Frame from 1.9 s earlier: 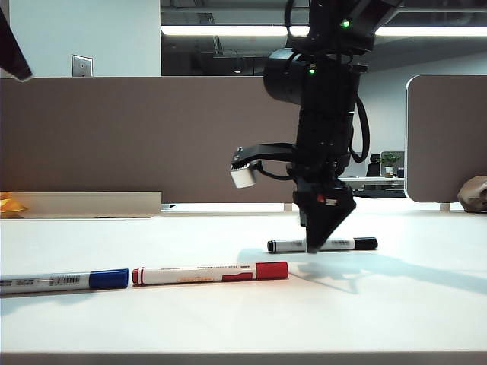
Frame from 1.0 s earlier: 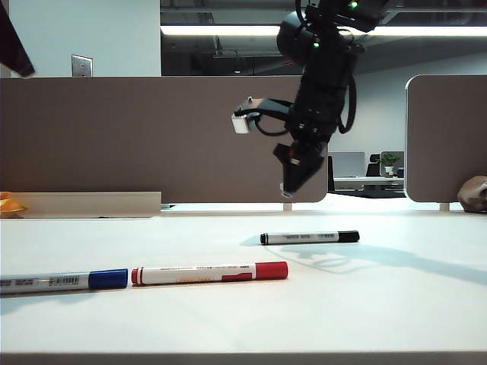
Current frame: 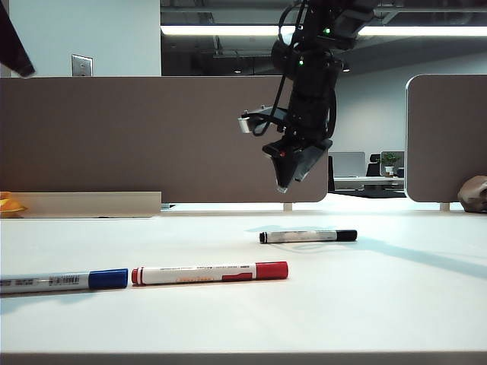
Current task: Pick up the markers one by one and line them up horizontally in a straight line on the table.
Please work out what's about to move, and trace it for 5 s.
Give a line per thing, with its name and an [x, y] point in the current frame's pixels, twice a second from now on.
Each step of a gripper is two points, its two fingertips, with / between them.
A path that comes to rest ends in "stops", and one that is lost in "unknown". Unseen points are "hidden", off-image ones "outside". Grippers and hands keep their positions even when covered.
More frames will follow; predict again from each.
black-capped marker: [308, 236] [307, 235] [305, 235] [304, 234] [317, 241] [328, 246] [321, 243] [321, 243] [326, 245] [320, 243] [318, 241]
robot's left gripper: [28, 75]/[29, 75] [28, 75]/[29, 75] [28, 75]/[29, 75] [25, 77]/[26, 76] [25, 77]/[26, 76] [32, 73]/[33, 72] [41, 67]/[41, 67] [36, 71]/[36, 70] [35, 71]/[35, 71] [37, 70]/[37, 70] [39, 69]/[39, 68]
robot's right gripper: [264, 189]/[280, 180] [279, 211]/[295, 202] [282, 221]/[298, 212] [280, 229]/[296, 220] [285, 237]/[301, 228] [292, 183]/[306, 178] [339, 164]/[343, 162] [334, 209]/[329, 204] [324, 226]/[319, 220] [315, 226]/[311, 220] [309, 243]/[306, 235]

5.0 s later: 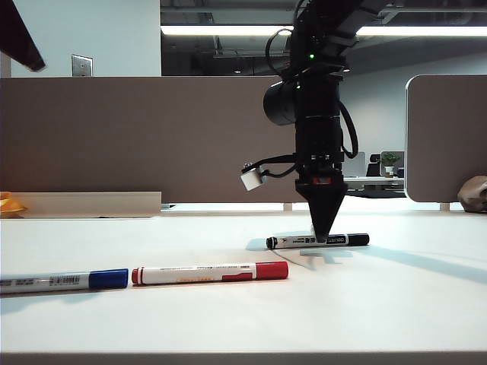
black-capped marker: [318, 241] [318, 241] [323, 243] [326, 244] [328, 245] [329, 247] [329, 248] [330, 248] [335, 250] [345, 253] [342, 243]
robot's right gripper: [309, 243]/[306, 236] [309, 246]/[306, 238] [310, 251]/[309, 248] [322, 254]/[320, 251] [324, 232]/[322, 231] [318, 237]/[315, 234] [323, 255]/[318, 251] [319, 254]/[317, 252] [322, 256]/[321, 254] [339, 260]/[337, 259] [336, 247]/[333, 247]

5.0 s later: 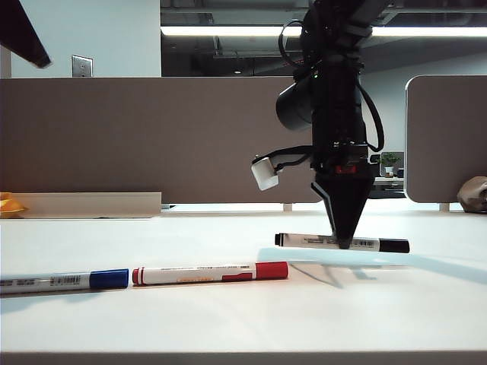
black-capped marker: [342, 243] [333, 245] [346, 245] [353, 241] [355, 230] [367, 221] [370, 231] [374, 247] [374, 257] [365, 261] [362, 269]
robot's right gripper: [335, 247]/[332, 247] [328, 249]/[324, 249] [343, 250]/[339, 251] [347, 248]/[343, 248] [345, 228]/[341, 228] [365, 221]/[360, 221] [364, 238]/[359, 237] [373, 255]/[367, 254] [376, 263]/[369, 262] [361, 269]/[355, 267] [362, 277]/[355, 276]

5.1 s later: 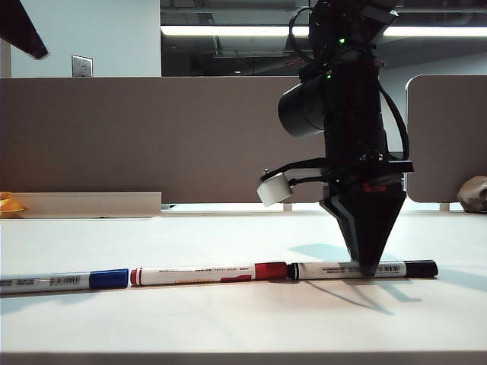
robot's left gripper: [42, 56]/[43, 55] [42, 56]/[42, 56] [42, 56]/[43, 55] [46, 53]/[46, 53] [47, 52]/[47, 52] [47, 52]/[47, 52] [47, 52]/[47, 52] [47, 50]/[47, 50] outside outside outside
robot's right gripper: [362, 277]/[355, 276] [358, 277]/[348, 274] [358, 278]/[345, 274] [360, 278]/[345, 274] [363, 278]/[345, 273] [366, 278]/[344, 271] [364, 274]/[339, 264] [338, 114]/[337, 114] outside outside outside

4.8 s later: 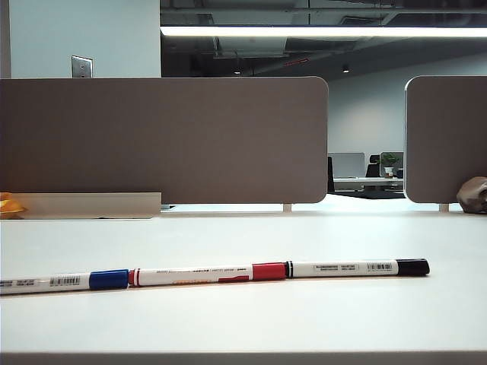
robot's left gripper: outside outside outside outside outside outside [9, 47]/[10, 47] [4, 118]/[5, 118] [3, 179]/[4, 179] outside/[1, 192] outside

